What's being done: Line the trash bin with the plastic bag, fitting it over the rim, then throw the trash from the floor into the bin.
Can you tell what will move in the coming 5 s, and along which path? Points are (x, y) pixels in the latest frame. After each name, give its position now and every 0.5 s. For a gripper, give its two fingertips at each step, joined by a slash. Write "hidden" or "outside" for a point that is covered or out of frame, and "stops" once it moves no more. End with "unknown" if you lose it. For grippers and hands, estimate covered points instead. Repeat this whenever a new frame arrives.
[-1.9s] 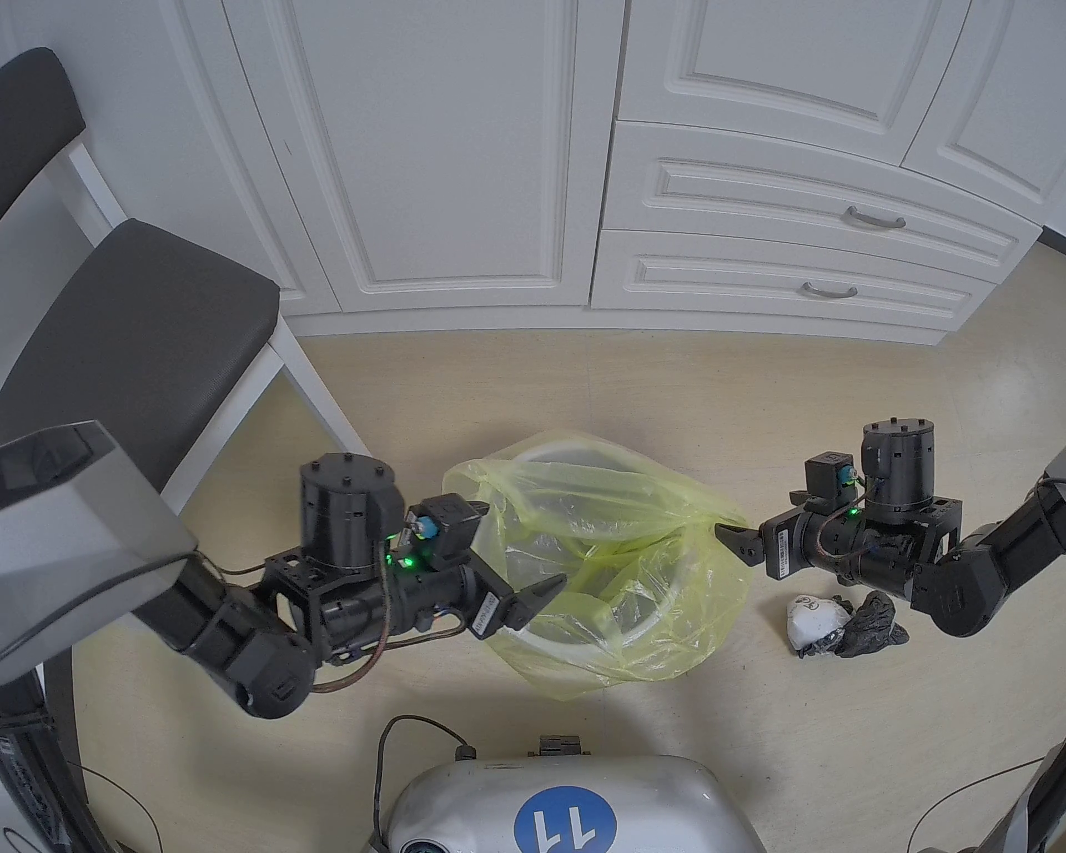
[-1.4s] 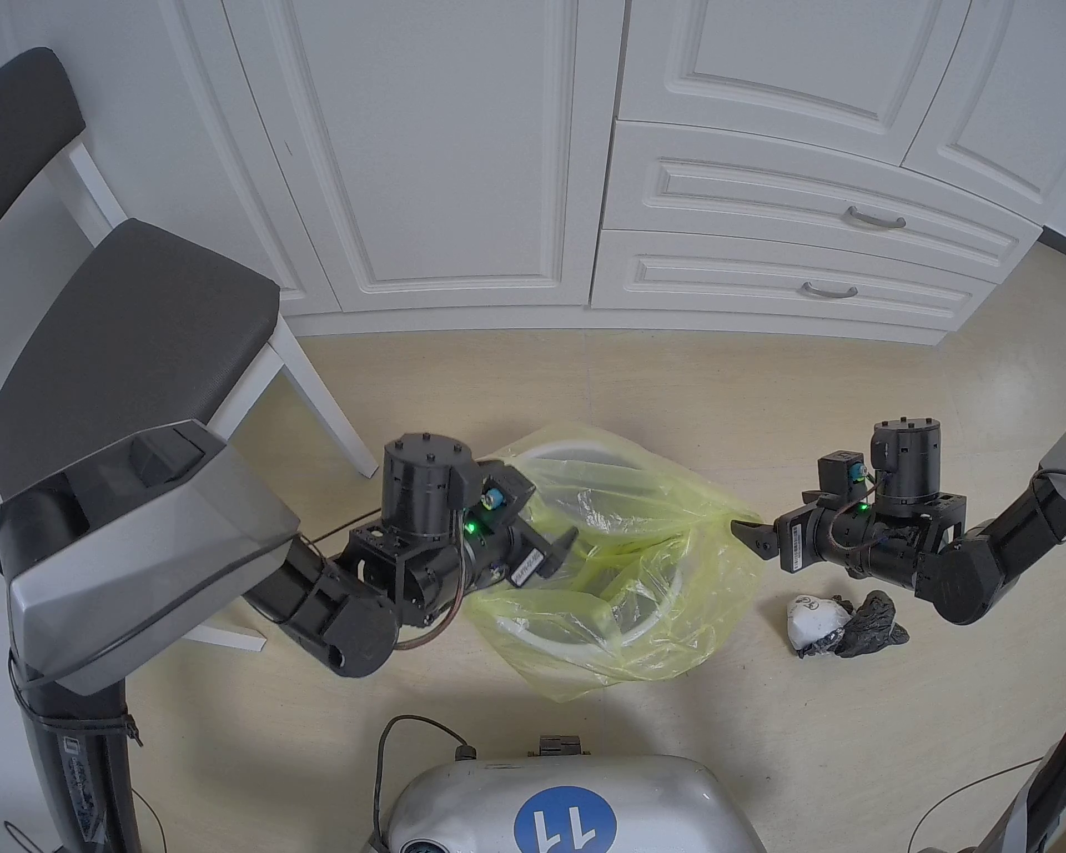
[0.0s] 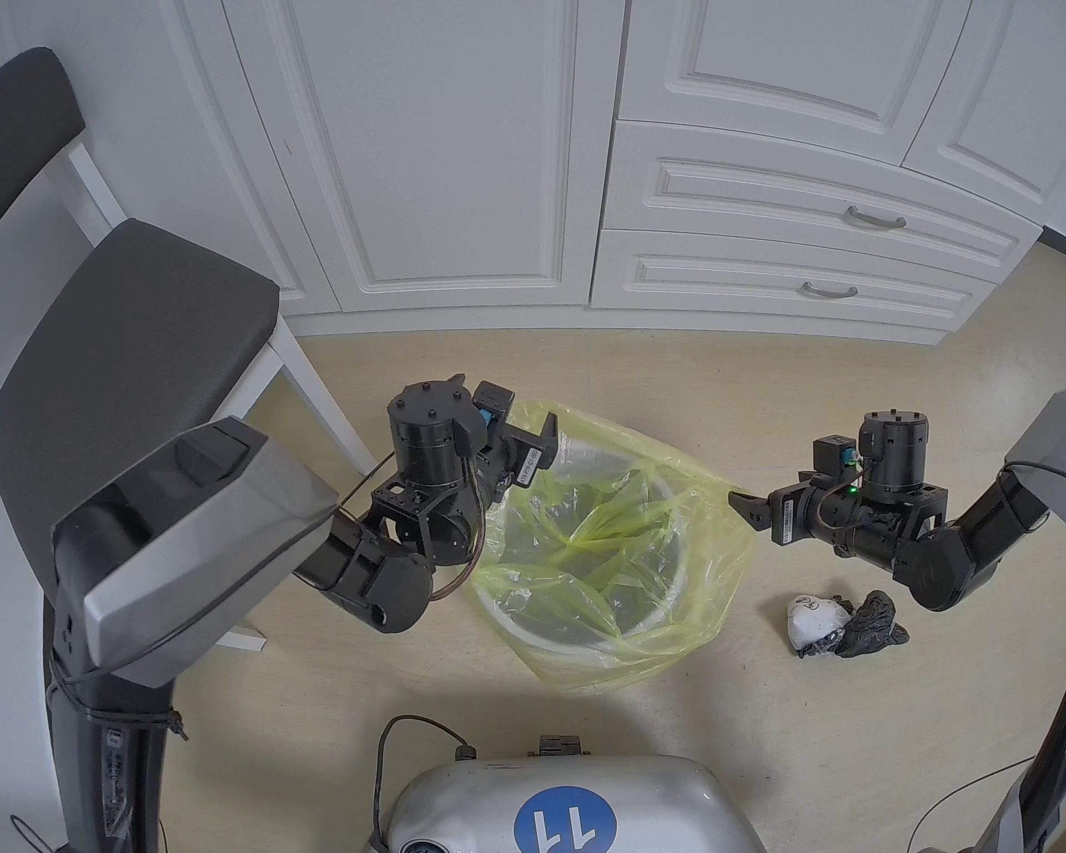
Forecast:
robot's left gripper: (463, 381)/(549, 415) (418, 431)/(515, 461) (373, 502)/(460, 518) (394, 542)/(475, 560) (341, 530)/(416, 544) (341, 495)/(420, 506) (409, 522)/(485, 532) (400, 465)/(471, 457) (389, 454)/(457, 440) (379, 459)/(444, 444) (371, 454)/(437, 439)
robot's right gripper: (734, 500)/(800, 481) (736, 484)/(802, 467) (711, 498)/(779, 481) (685, 498)/(756, 482) (701, 493)/(770, 480) (707, 474)/(776, 464) (700, 474)/(769, 463) (689, 469)/(756, 463) (682, 446)/(743, 453) (672, 480)/(732, 485) (673, 489)/(734, 493)

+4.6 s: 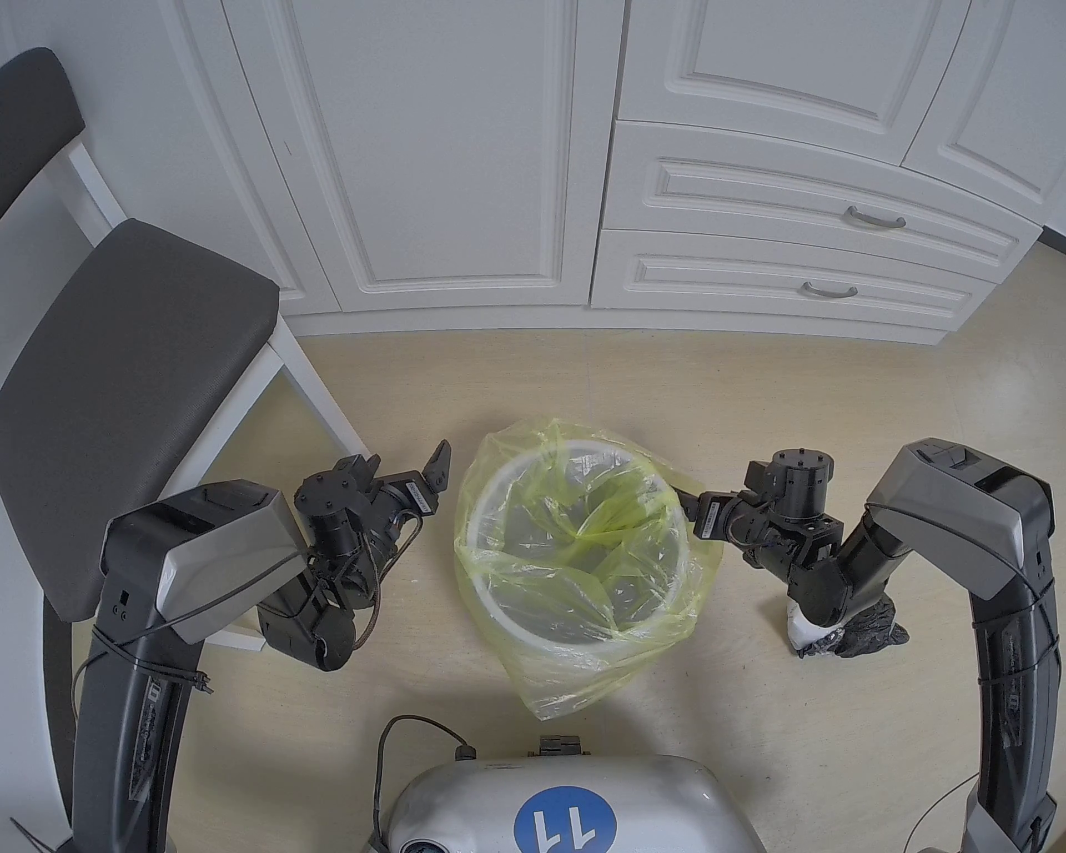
yellow plastic bag: (581, 558) (583, 558) (583, 558) (583, 558) (583, 558) (583, 558) (583, 558) (584, 558) (577, 521) (578, 510) (578, 508)
white round trash bin: (576, 551) (576, 551) (576, 551) (576, 551) (576, 551) (576, 551) (576, 551) (576, 551) (572, 518) (573, 500) (573, 498)
robot's left gripper: (378, 460)/(444, 445) (366, 452)/(433, 437) (333, 480)/(383, 478) (369, 526)/(424, 513) (421, 511)/(483, 493) (424, 503)/(489, 464) (441, 515)/(505, 473) (456, 535)/(500, 511) (469, 534)/(480, 530) (459, 546)/(494, 532) (445, 551)/(518, 523)
robot's right gripper: (670, 495)/(731, 499) (677, 482)/(740, 487) (714, 472)/(778, 482) (771, 469)/(834, 488) (776, 488)/(842, 501) (777, 503)/(845, 509) (778, 515)/(846, 520) stops

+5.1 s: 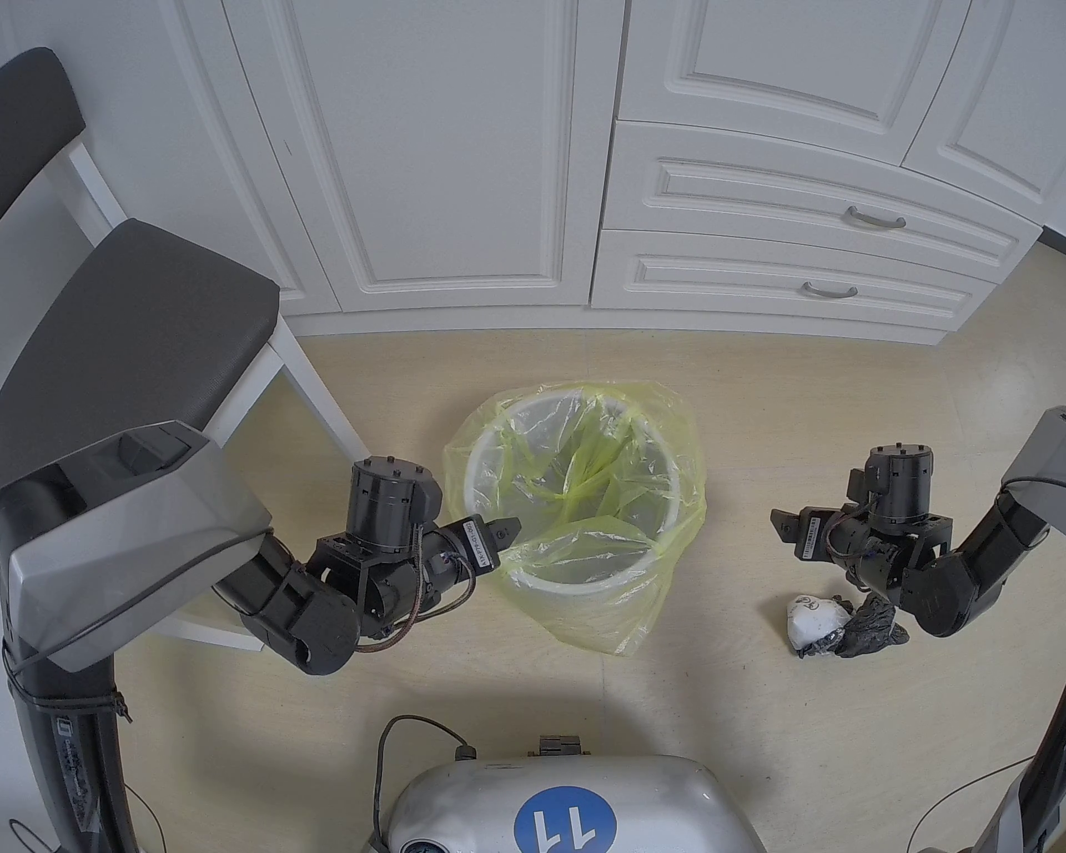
robot's left gripper: (447, 551)/(516, 525) (479, 540)/(483, 538) (476, 541)/(480, 540) (456, 541)/(460, 541) (452, 566)/(456, 565) (457, 580)/(461, 579) (422, 595)/(492, 584) (393, 596)/(467, 597) (394, 588)/(461, 580) (387, 599)/(454, 593) (364, 598)/(434, 598)
robot's right gripper: (777, 518)/(846, 521) (777, 515)/(846, 517) (779, 518)/(848, 519) (782, 517)/(851, 517) (781, 519)/(851, 518) (789, 514)/(859, 515) (798, 520)/(867, 522) (785, 525)/(857, 520) (799, 538)/(868, 538) (785, 515)/(857, 515) (676, 495)/(748, 493)

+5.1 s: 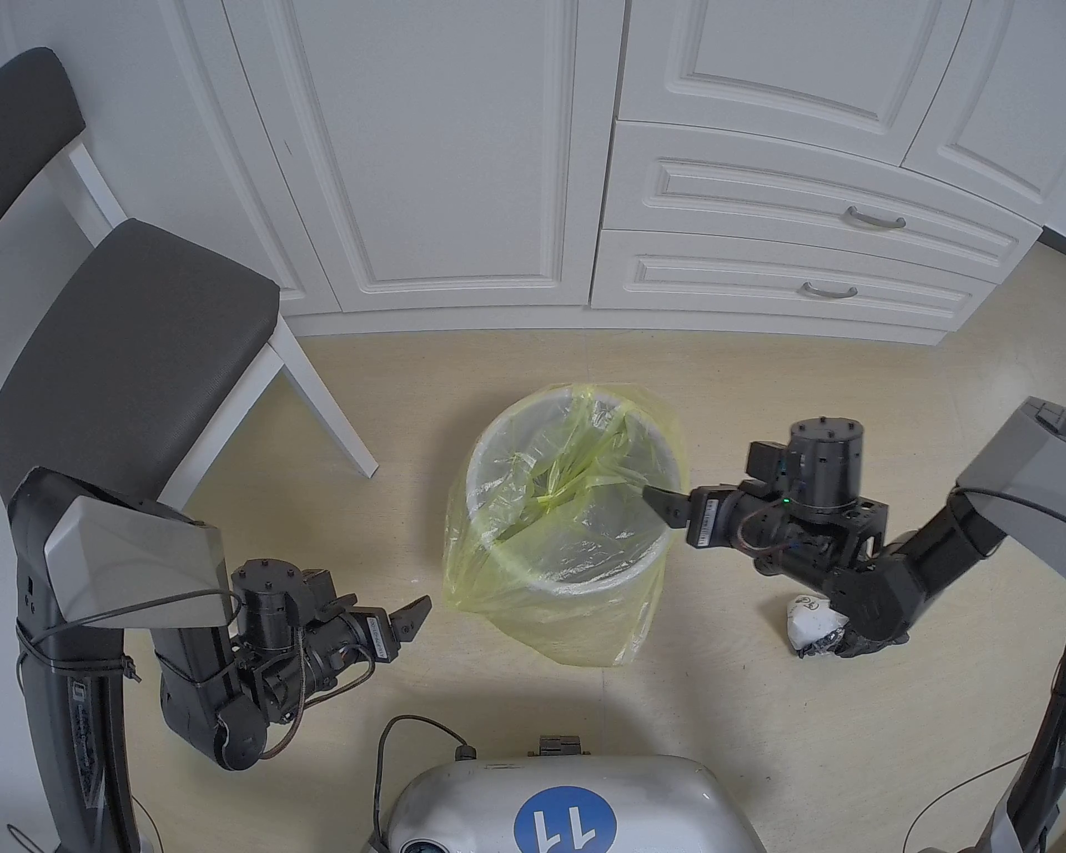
robot's left gripper: (357, 602)/(427, 603) (319, 600)/(392, 600) (303, 594)/(379, 598) (298, 588)/(376, 595) (293, 587)/(371, 594) (287, 585)/(366, 591) (280, 589)/(359, 594) (277, 585)/(357, 590) (262, 583)/(343, 588) (237, 565)/(321, 570) (230, 565)/(315, 572)
robot's right gripper: (649, 495)/(721, 493) (520, 470)/(594, 463) (535, 501)/(539, 500) (597, 596)/(600, 594) (596, 538)/(600, 536) (570, 503)/(574, 502) (582, 531)/(585, 531) (575, 516)/(579, 515) (626, 457)/(630, 456) (748, 434)/(750, 434) (711, 474)/(713, 474)

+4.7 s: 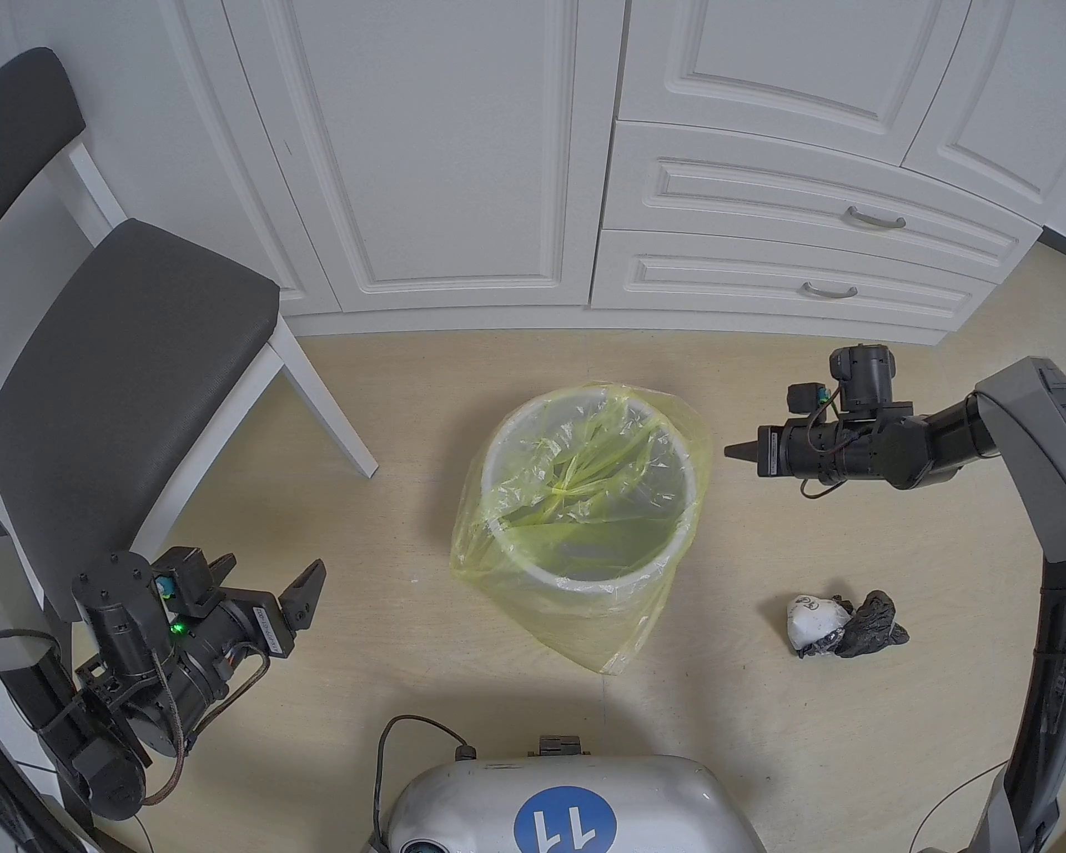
yellow plastic bag: (580, 521) (577, 521) (562, 528) stops
white round trash bin: (588, 496) (588, 496) (571, 503) stops
robot's left gripper: (235, 564)/(319, 569) (226, 568)/(311, 574) (221, 565)/(305, 569) (225, 564)/(309, 567) (226, 562)/(310, 565) (225, 559)/(309, 561) (225, 560)/(307, 559) (226, 561)/(309, 560) (240, 577)/(326, 573) (269, 599)/(358, 600) (276, 606)/(366, 608)
robot's right gripper: (728, 456)/(730, 456) (695, 475)/(696, 475) (650, 503)/(652, 503) (655, 517)/(657, 518) (710, 445)/(711, 446) (667, 458)/(668, 459) (652, 492)/(654, 493) (709, 453)/(712, 454) (793, 486)/(838, 474) (854, 558)/(901, 544) (848, 599)/(892, 588)

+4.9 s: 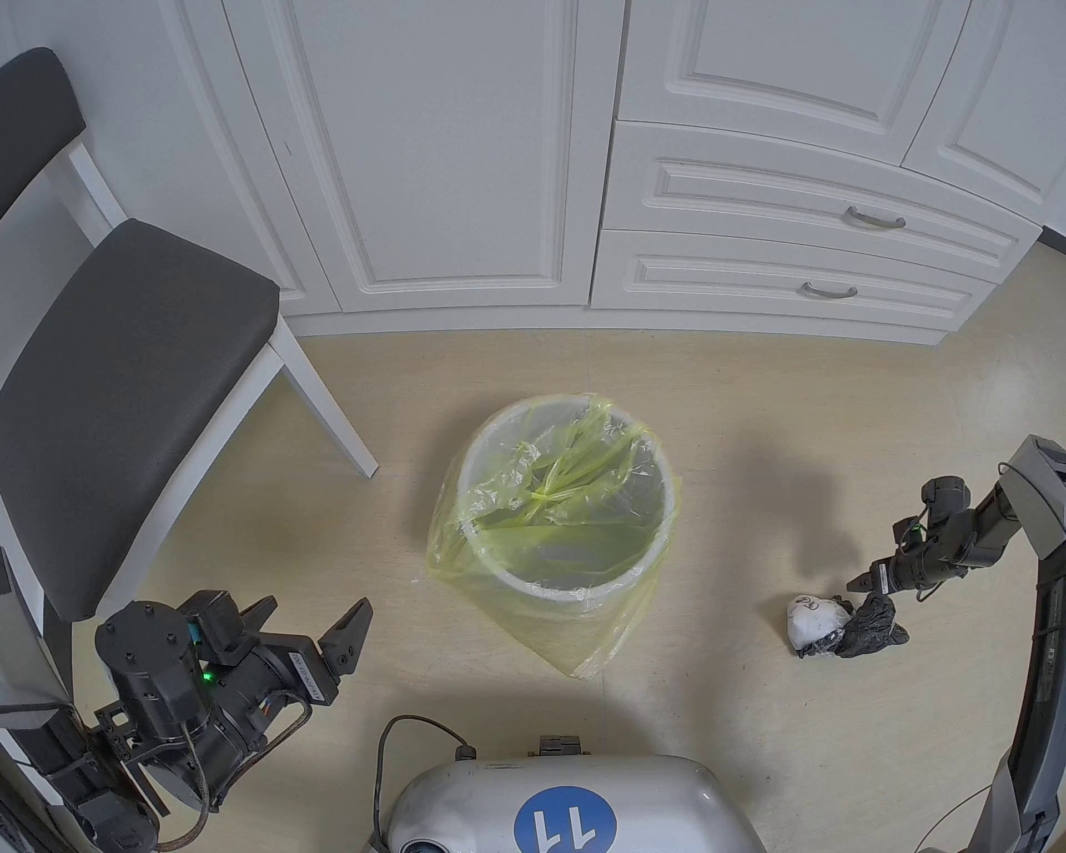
yellow plastic bag: (558, 530) (558, 530) (558, 530) (557, 522) (556, 506) stops
white round trash bin: (566, 505) (566, 505) (566, 505) (566, 497) (566, 481) stops
crumpled black and white trash: (844, 625) (844, 625) (844, 625) (844, 622) (842, 621) (843, 620) (843, 620) (843, 620) (843, 620) (848, 595) (844, 534)
robot's left gripper: (275, 606)/(365, 607) (275, 604)/(365, 606) (274, 603)/(363, 604) (263, 582)/(352, 582) (260, 580)/(349, 579) (262, 582)/(351, 581) (268, 580)/(358, 582) (266, 579)/(357, 581) (267, 579)/(358, 582) (265, 578)/(356, 580) (258, 570)/(350, 574)
robot's right gripper: (852, 591)/(897, 579) (844, 602)/(884, 597) (843, 597)/(883, 594) (834, 596)/(874, 594) (841, 602)/(880, 596) (853, 595)/(889, 583) (862, 617)/(897, 604) (853, 611)/(888, 598) (853, 613)/(880, 603) (870, 600)/(872, 599) (870, 538)/(871, 537)

